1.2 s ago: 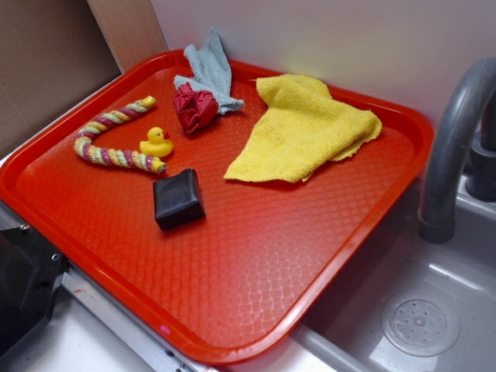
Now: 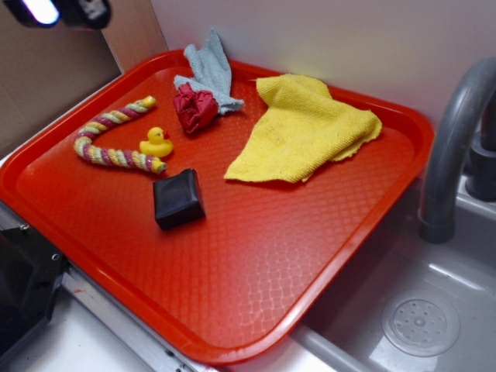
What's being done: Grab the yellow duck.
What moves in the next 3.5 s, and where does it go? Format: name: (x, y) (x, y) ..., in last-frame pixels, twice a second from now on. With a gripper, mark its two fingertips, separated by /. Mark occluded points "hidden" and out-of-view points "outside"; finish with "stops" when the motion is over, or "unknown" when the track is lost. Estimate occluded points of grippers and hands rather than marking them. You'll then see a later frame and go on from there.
yellow rubber duck: (157, 144) (157, 144) (157, 144) (157, 144) (155, 144) (154, 143) (127, 99) (101, 54)
robot's right gripper: (57, 15)/(100, 14) (102, 45)/(145, 47) (124, 74)/(168, 81) (137, 112)/(179, 126) (139, 128)/(180, 144) (145, 137)/(172, 148) (132, 114)/(158, 125) (79, 18)/(107, 23)

